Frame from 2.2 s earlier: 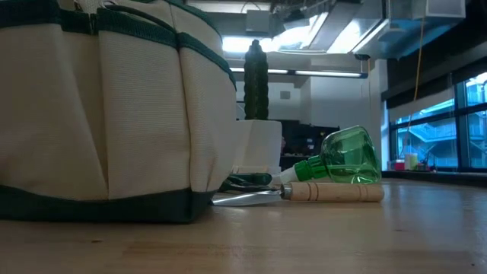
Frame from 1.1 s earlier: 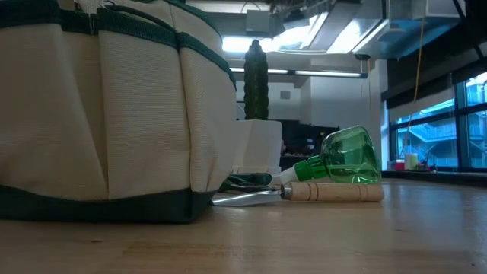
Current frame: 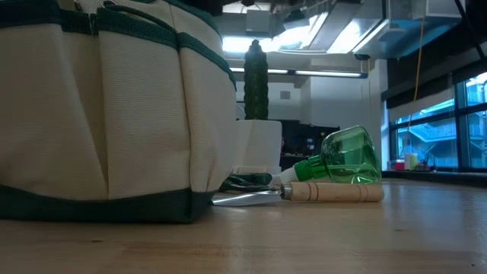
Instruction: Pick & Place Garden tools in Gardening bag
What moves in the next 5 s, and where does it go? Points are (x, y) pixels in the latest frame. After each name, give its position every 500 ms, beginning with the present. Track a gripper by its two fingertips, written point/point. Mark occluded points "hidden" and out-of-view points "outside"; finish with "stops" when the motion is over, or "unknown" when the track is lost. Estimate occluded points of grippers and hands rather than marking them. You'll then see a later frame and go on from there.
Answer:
beige and green gardening bag: (88, 103) (97, 104) (127, 109) (162, 113) (194, 116) (202, 113) (208, 113) (216, 113) (225, 113) stops
trowel with wooden handle: (301, 193) (306, 193) (324, 193) (342, 192) (355, 191) (361, 190) (366, 190) (370, 190) (378, 190) stops
right gripper: (164, 42)/(194, 42) (179, 62)/(207, 62) (200, 73)/(227, 73) (216, 79)/(242, 79) (226, 83)/(253, 83) (235, 78)/(262, 78) (243, 81)/(269, 81) (252, 81)/(278, 81) (259, 76)/(285, 76) outside outside

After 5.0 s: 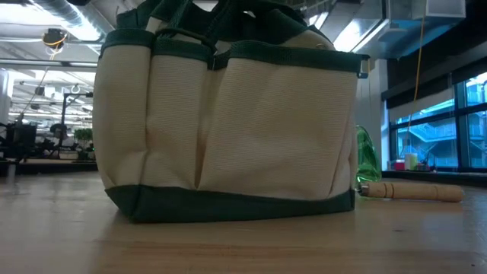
right gripper: outside outside outside (384, 21)/(397, 25) (406, 51)/(424, 57) (425, 90)/(455, 96) (398, 67)/(425, 74) (360, 75)/(390, 86) (317, 88)/(353, 88) (296, 105)/(338, 105) (292, 124)/(334, 124)

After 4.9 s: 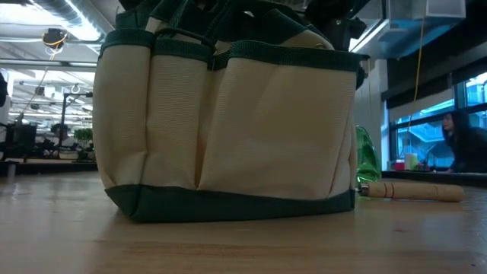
green spray bottle: (338, 159) (338, 159) (339, 159) (345, 158) (361, 157) (363, 123) (329, 42) hidden hidden (340, 3) (326, 1)
left gripper: outside outside (126, 64)/(156, 53) (126, 61)/(156, 49) (126, 61)/(156, 49) (137, 49)/(165, 38) outside outside outside outside outside
right gripper: (293, 122)/(335, 122) (289, 141)/(327, 141) (295, 158)/(323, 158) (307, 166)/(325, 163) (317, 165)/(332, 160) (317, 127)/(334, 122) (295, 47)/(314, 42) outside outside outside outside

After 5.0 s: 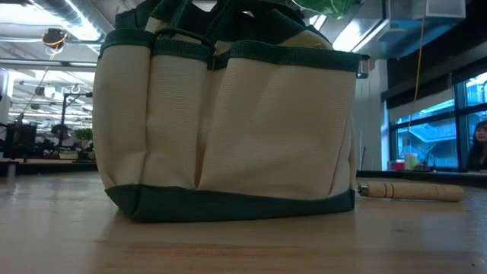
beige and green gardening bag: (225, 112) (225, 112) (225, 112) (223, 111) (218, 110) (213, 109) (208, 108) (194, 107) stops
green spray bottle: (326, 1) (329, 1) (300, 1) (280, 1) hidden hidden hidden hidden hidden hidden hidden

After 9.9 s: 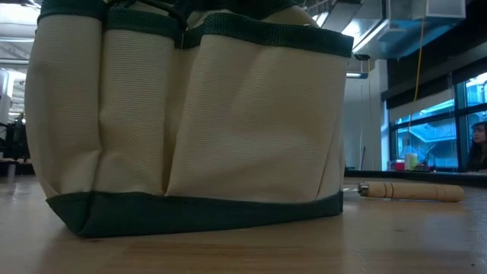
right gripper: outside outside (376, 21)/(391, 26) (367, 21)/(381, 26) (356, 29)/(369, 32) (347, 28)/(359, 32) (337, 31)/(355, 38) (308, 42)/(335, 46) (312, 65)/(346, 65) (304, 95)/(339, 95) (296, 114)/(333, 114)

